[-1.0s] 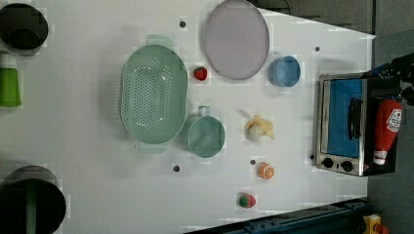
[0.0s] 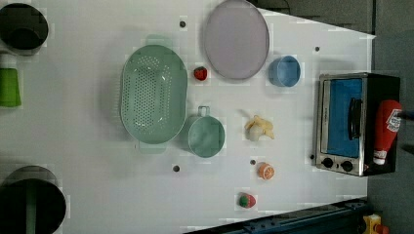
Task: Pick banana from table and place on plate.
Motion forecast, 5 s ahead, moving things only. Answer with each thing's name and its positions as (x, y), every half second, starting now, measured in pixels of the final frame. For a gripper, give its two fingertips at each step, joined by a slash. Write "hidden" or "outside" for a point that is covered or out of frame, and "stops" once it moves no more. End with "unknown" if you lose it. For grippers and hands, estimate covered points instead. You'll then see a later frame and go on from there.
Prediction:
peeled toy banana: (259, 128) (259, 128) (259, 128) (259, 130) (260, 131) (266, 125) (279, 119) (332, 108) (370, 93) (317, 57) (268, 42)
black robot gripper: (395, 114)/(402, 148) (288, 122)/(303, 146) (270, 115)/(284, 135) (257, 118)/(271, 135) (250, 128)/(264, 140) (256, 123)/(267, 132) (269, 119)/(278, 124) (320, 107)/(330, 113) (355, 91)/(365, 97) (304, 57)/(315, 62) (259, 40)/(270, 47)

